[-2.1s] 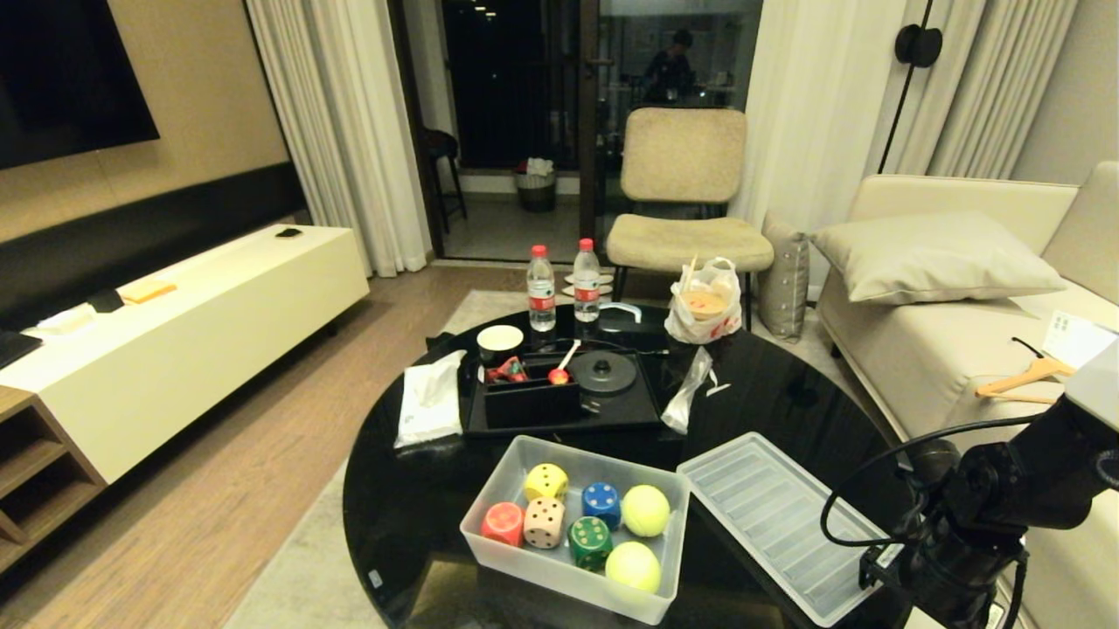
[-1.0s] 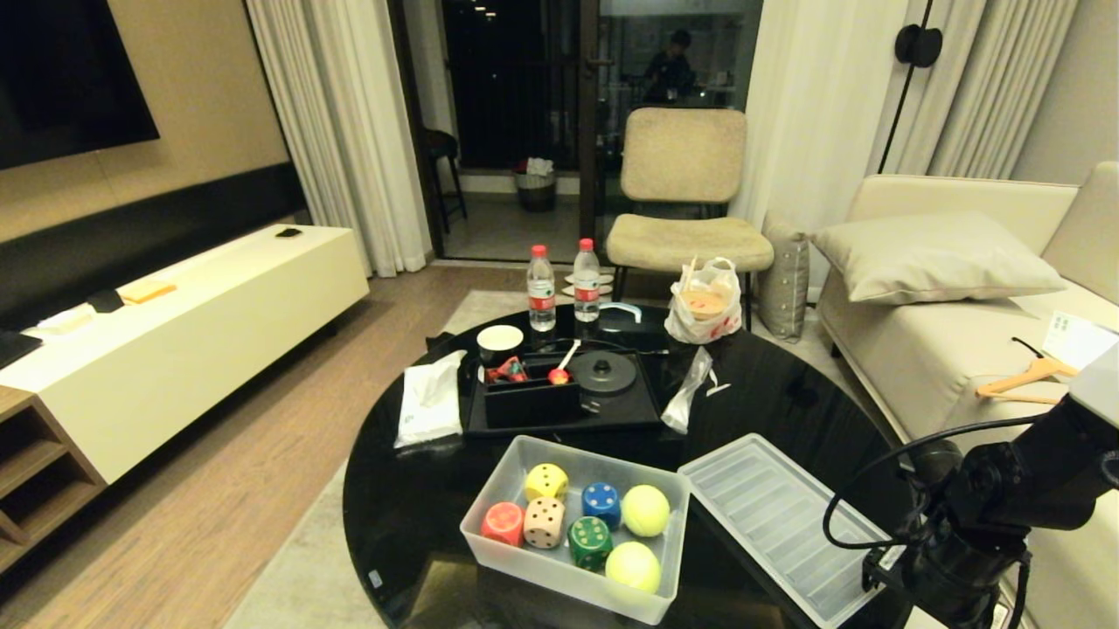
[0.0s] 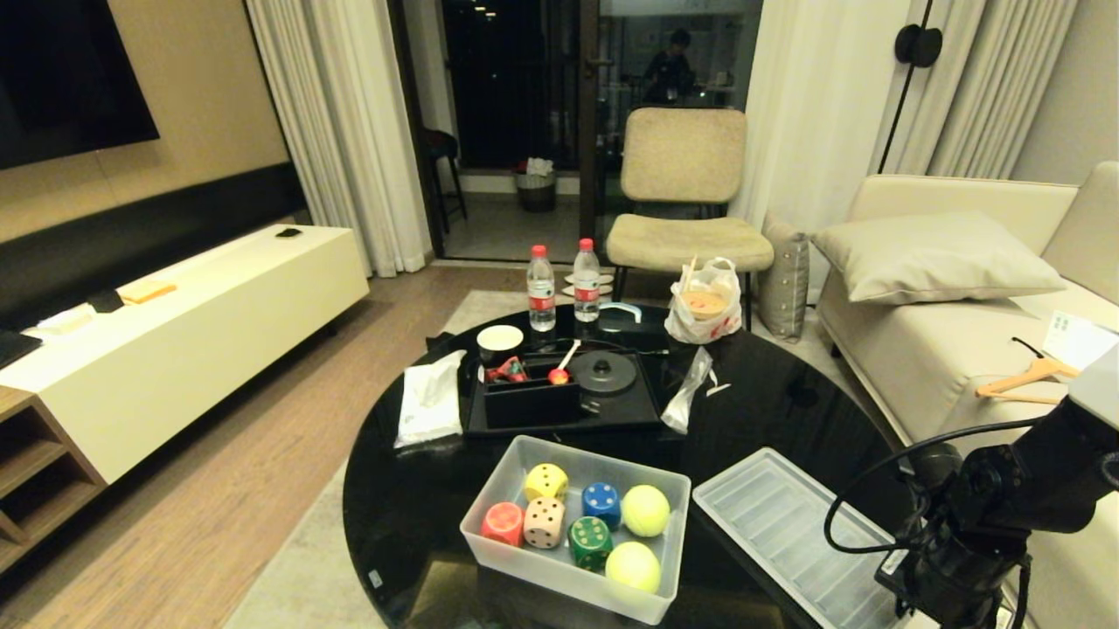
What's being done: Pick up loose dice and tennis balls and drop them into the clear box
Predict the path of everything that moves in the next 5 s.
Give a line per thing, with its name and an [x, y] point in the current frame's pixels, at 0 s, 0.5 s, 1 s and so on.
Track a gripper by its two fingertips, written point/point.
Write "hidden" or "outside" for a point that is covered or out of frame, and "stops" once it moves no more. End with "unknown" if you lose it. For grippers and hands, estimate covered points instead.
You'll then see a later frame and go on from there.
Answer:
translucent ribbed plastic lid: [811, 543] [813, 544] [815, 545] [816, 542] [818, 538] [821, 531] [825, 523] [824, 515] [822, 507] stops
robot's right gripper: [918, 595]/[948, 614] [929, 603]/[933, 606] [927, 598]/[930, 600] [932, 579]/[935, 581] [933, 565]/[936, 568] [939, 553]/[942, 556] [942, 539]/[946, 541] [943, 530]/[946, 532] [943, 509]/[947, 511] [944, 493]/[948, 496] [943, 490]/[946, 492]

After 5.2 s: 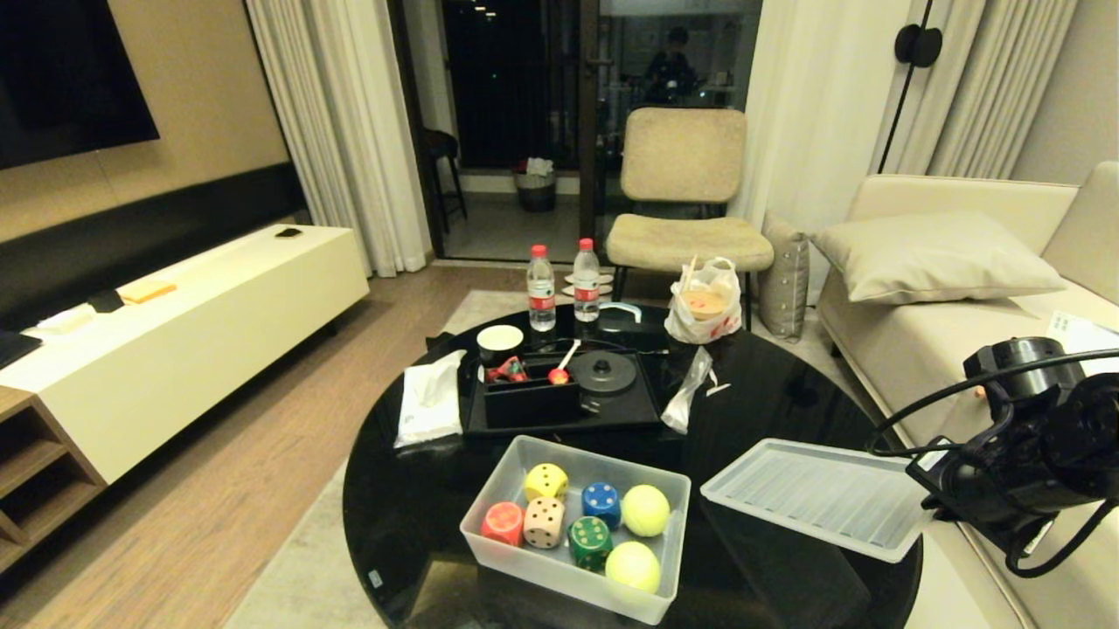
translucent ribbed plastic lid: [822, 498] [820, 500] [814, 506] [807, 510] [806, 516] stops
robot's right gripper: [942, 489]/[945, 491] [939, 490]/[942, 493] [929, 508]/[932, 510] [913, 529]/[916, 531] [909, 543]/[912, 545] [910, 554]/[912, 555] [910, 560]/[913, 561] [910, 562]/[913, 564] [894, 551]/[928, 571] [875, 537]/[948, 580] [877, 537]/[969, 592]

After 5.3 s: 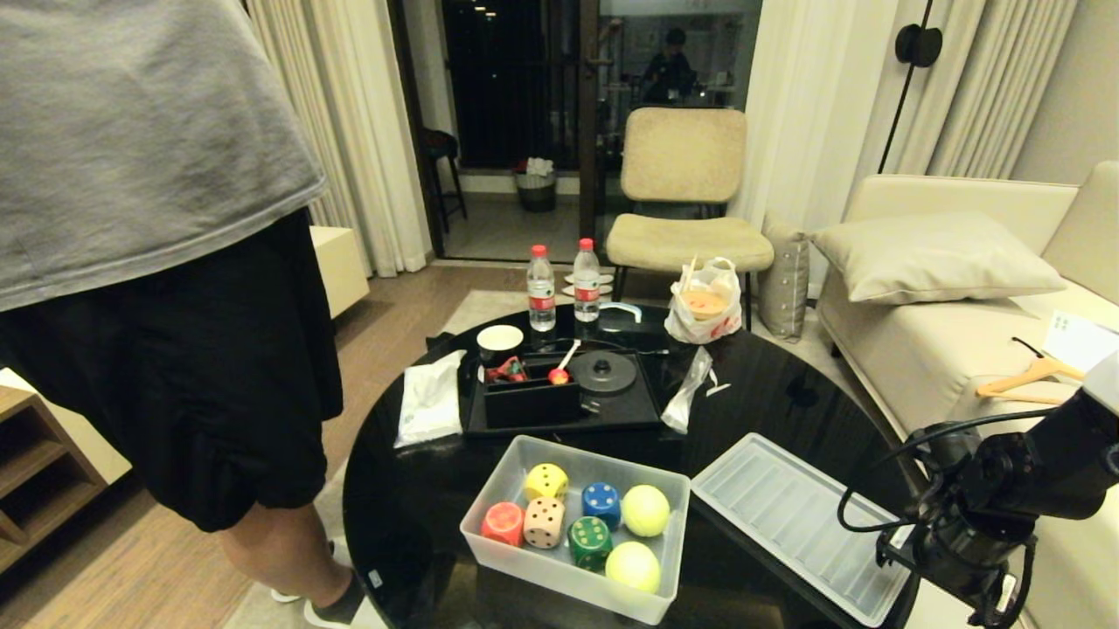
translucent ribbed plastic lid: [806, 524] [806, 524] [806, 524] [809, 526] [825, 535] [826, 536] [828, 534] [835, 537] [842, 543] [838, 533] [839, 526]
robot's right gripper: [886, 541]/[985, 599] [885, 548]/[987, 608] [892, 556]/[999, 619] [901, 564]/outside [917, 576]/outside [925, 578]/outside [920, 575]/outside [936, 589]/outside [953, 585]/[956, 587] [949, 568]/[952, 570] [969, 538]/[973, 541]

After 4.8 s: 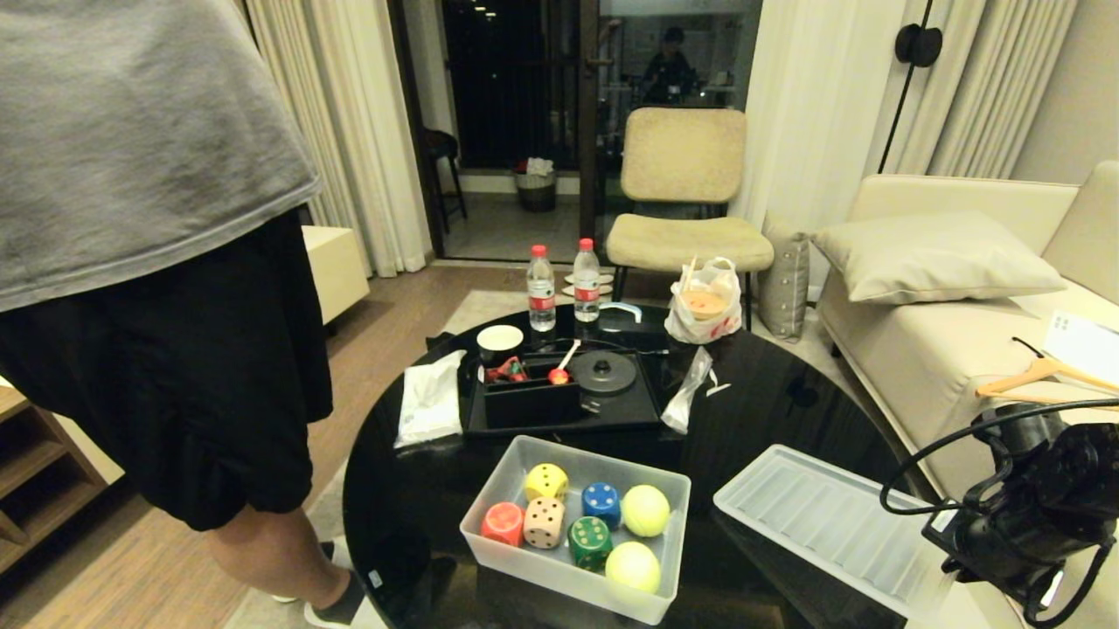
translucent ribbed plastic lid: [836, 528] [844, 521] [852, 501] [859, 470] [847, 429] [784, 406] [696, 421] [646, 450] [622, 470] [611, 473] [602, 476]
robot's right gripper: [960, 551]/[963, 553] [977, 522]/[981, 525] [985, 499]/[988, 501] [995, 472]/[999, 475] [1005, 429]/[1008, 432] [928, 389]/[931, 391] [838, 401]/[841, 403] [792, 431]/[795, 433] [763, 441]/[766, 443] [746, 442]/[749, 444] [743, 443]/[746, 445]

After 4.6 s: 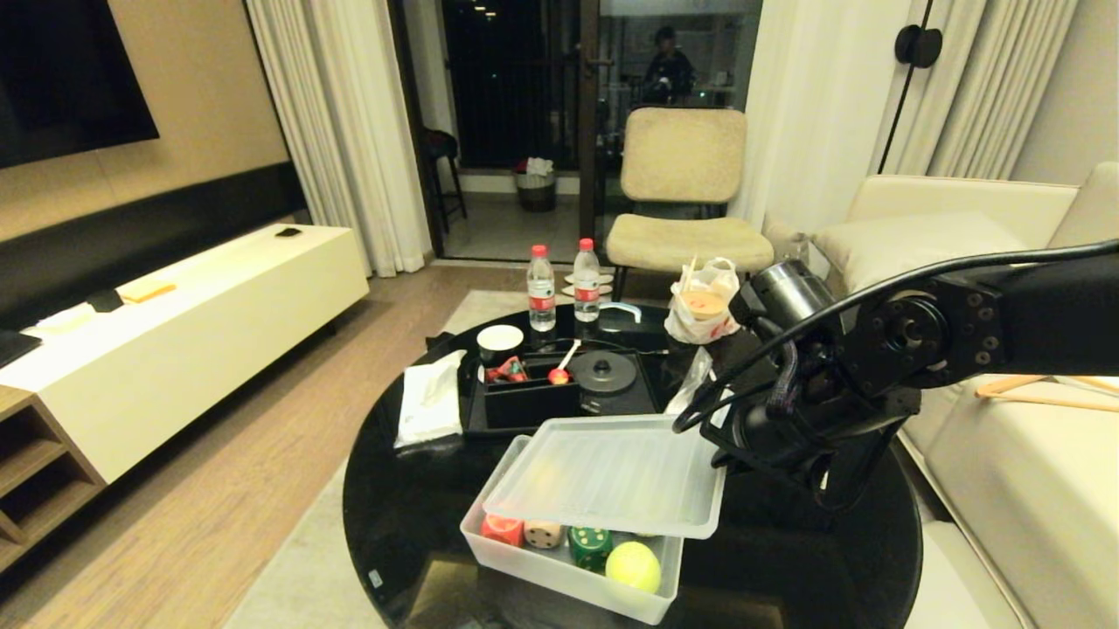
translucent ribbed plastic lid: [608, 474] [600, 477] [587, 481] [580, 490] [574, 502] [569, 512] [569, 519] [573, 519] stops
robot's right gripper: [746, 444]/[749, 446] [740, 444]/[743, 446] [718, 449]/[721, 450] [711, 461]/[714, 463] [707, 477]/[710, 479] [701, 498]/[704, 499] [706, 513]/[709, 514] [713, 514]/[716, 515] [720, 508]/[723, 510] [702, 512]/[705, 513] [694, 499]/[697, 500]

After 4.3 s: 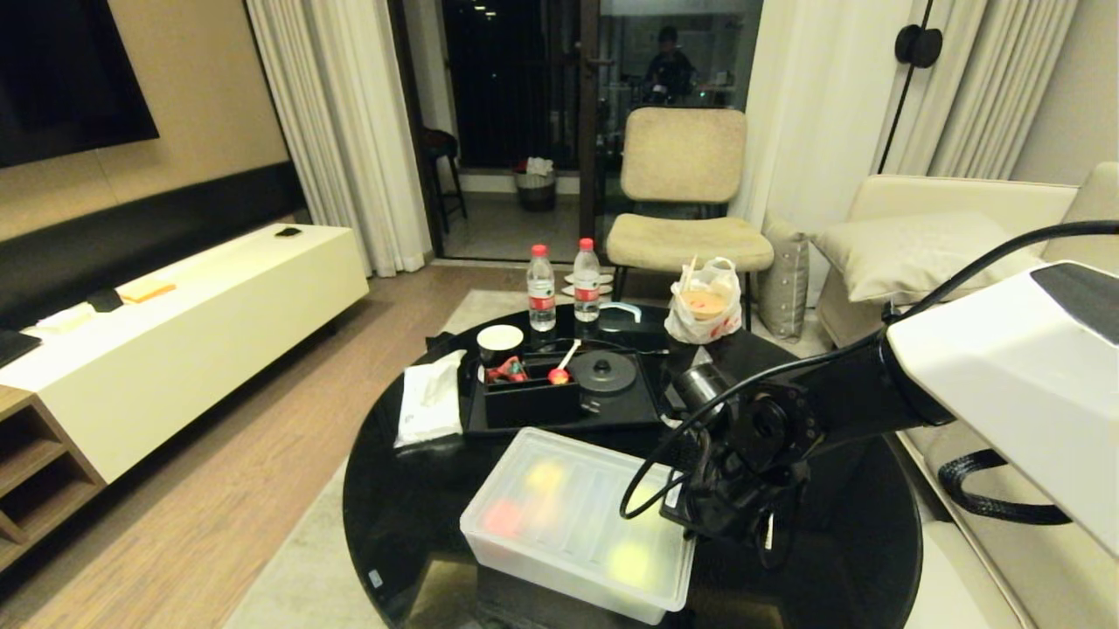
robot's right gripper: [712, 512]/[715, 514] [698, 507]/[700, 508] [698, 494]/[700, 495] [707, 501]/[710, 502] [706, 510]/[708, 511] [705, 511]/[707, 512] [704, 510]/[707, 511] [703, 504]/[706, 505] [688, 500]/[722, 509] [678, 468]/[744, 487] [657, 410]/[689, 419]

